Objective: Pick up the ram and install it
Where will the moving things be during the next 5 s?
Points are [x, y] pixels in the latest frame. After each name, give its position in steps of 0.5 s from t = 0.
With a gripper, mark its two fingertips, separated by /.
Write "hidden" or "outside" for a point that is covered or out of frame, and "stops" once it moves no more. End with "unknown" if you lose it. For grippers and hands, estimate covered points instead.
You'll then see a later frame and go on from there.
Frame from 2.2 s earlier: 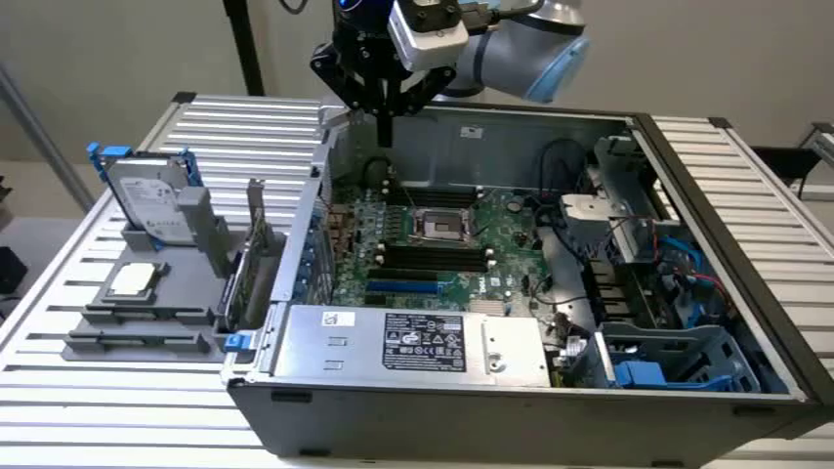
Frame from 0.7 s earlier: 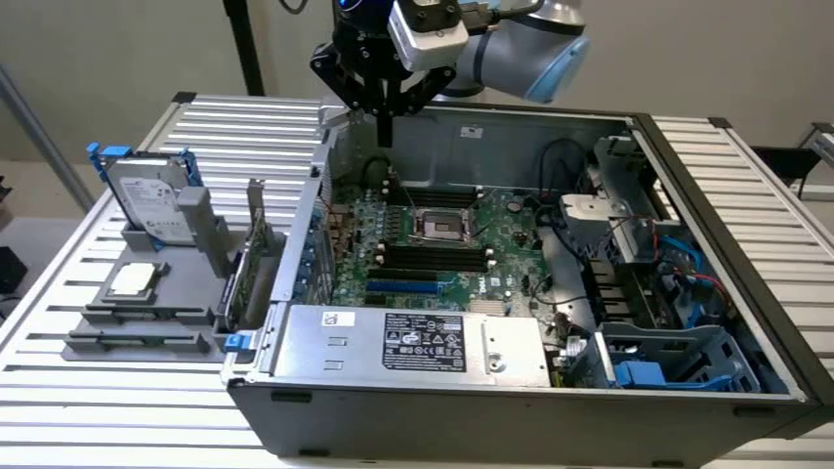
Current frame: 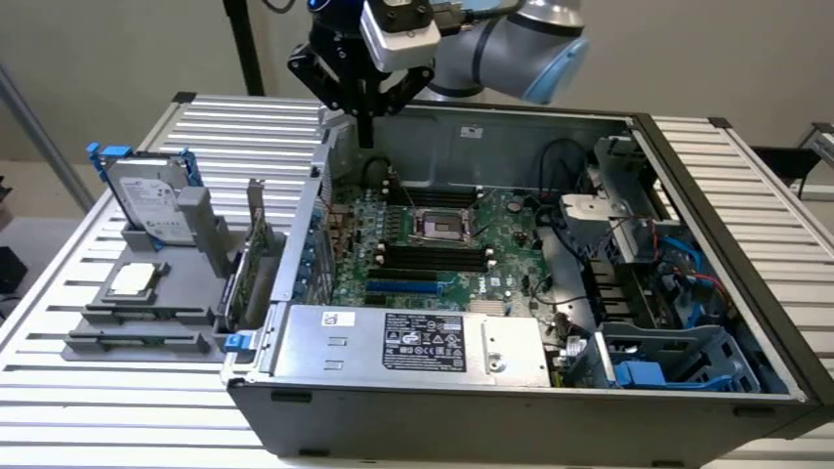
gripper: [368, 141]/[367, 141] [345, 142]/[345, 142] [323, 143]/[322, 143] [299, 143]/[299, 143] [276, 144]/[275, 144] [253, 144]/[252, 144] [235, 146]/[234, 146] [223, 152]/[223, 152] [214, 157]/[213, 157] [204, 164]/[204, 163] [195, 170]/[194, 170]

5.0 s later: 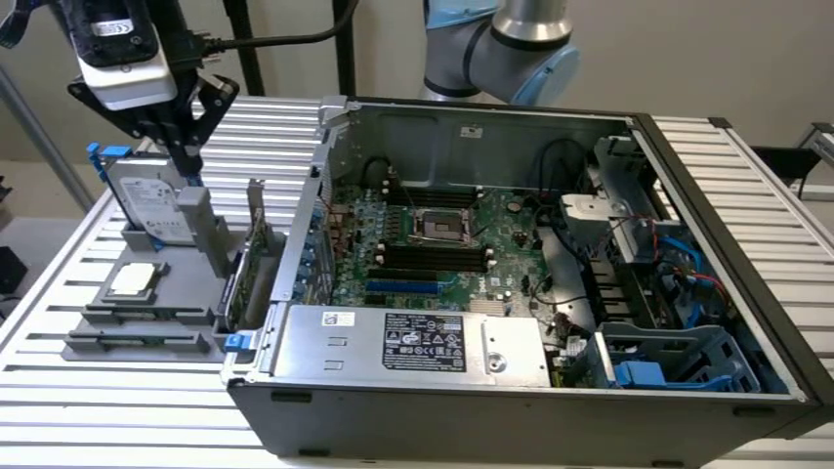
gripper: [195, 170]/[194, 170] [185, 176]/[184, 176] [175, 182]/[174, 182] [164, 189]/[163, 189] [151, 196]/[150, 196] [138, 204]/[137, 204] [125, 212]/[125, 212] [111, 218]/[110, 218] [93, 223]/[92, 223] [74, 225]/[74, 225] [74, 225]/[73, 225]

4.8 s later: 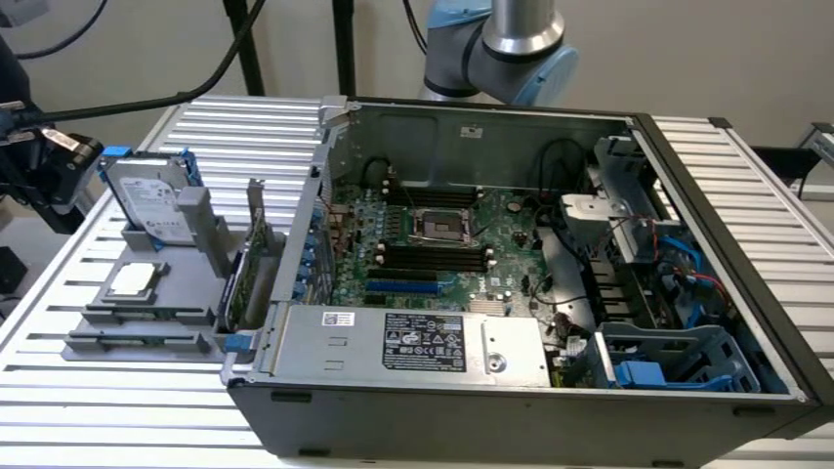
gripper: [74, 225]/[73, 225] [74, 225]/[73, 225] [74, 225]/[73, 225] [74, 226]/[73, 226] [75, 228]/[74, 228] [76, 231]/[75, 231] [76, 234]/[76, 234] [77, 236]/[76, 236] [78, 239]/[77, 239] stops

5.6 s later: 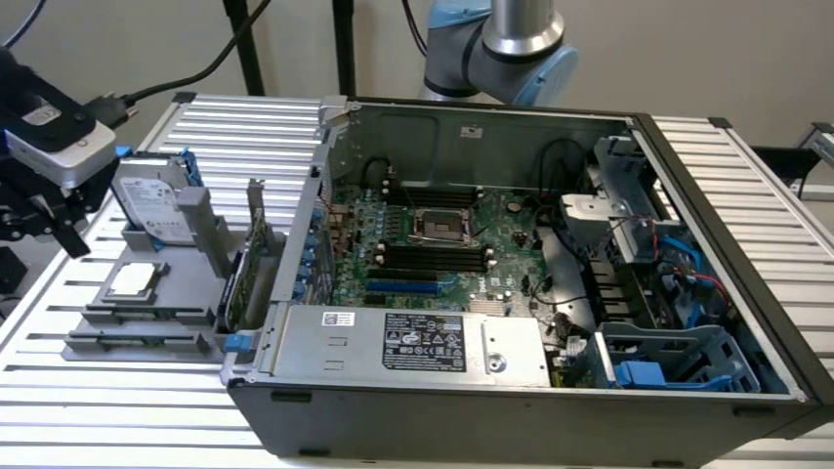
gripper: [81, 248]/[80, 248] [82, 251]/[81, 251] [83, 254]/[82, 254] [84, 256]/[83, 257] [84, 259]/[84, 259] [85, 261]/[84, 261] [86, 263]/[85, 264] [87, 265]/[86, 266] stops

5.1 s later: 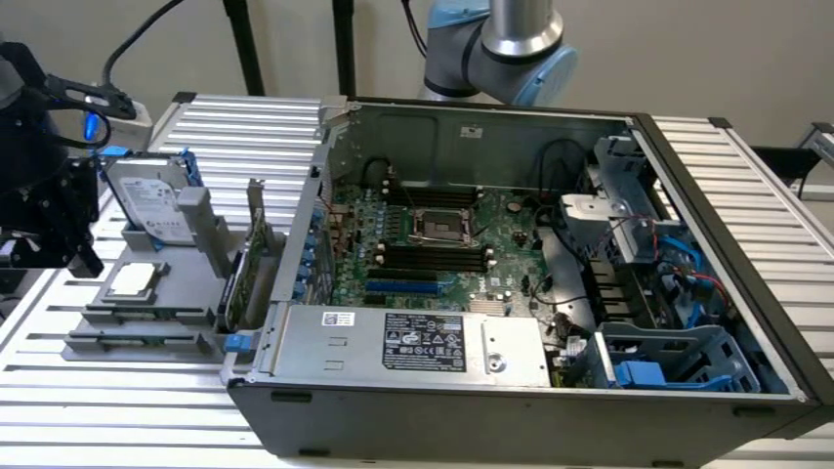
gripper: [91, 271]/[90, 272] [94, 269]/[94, 269] [95, 268]/[94, 269] [100, 262]/[91, 278] [105, 265]/[93, 287] [108, 272]/[97, 294] [111, 279]/[100, 301] [115, 285]/[104, 308] [118, 292]/[107, 314] [121, 298]/[111, 321] [124, 305]/[114, 327]

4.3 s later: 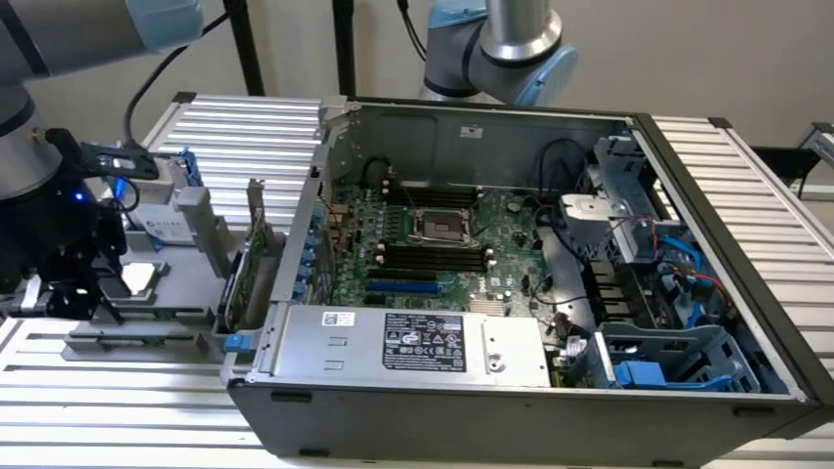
gripper: [120, 296]/[109, 318] [122, 302]/[112, 325] [125, 309]/[115, 331] [128, 315]/[118, 338] [131, 320]/[122, 342] [135, 322]/[126, 344] [138, 322]/[130, 344] [141, 325]/[133, 347] stops

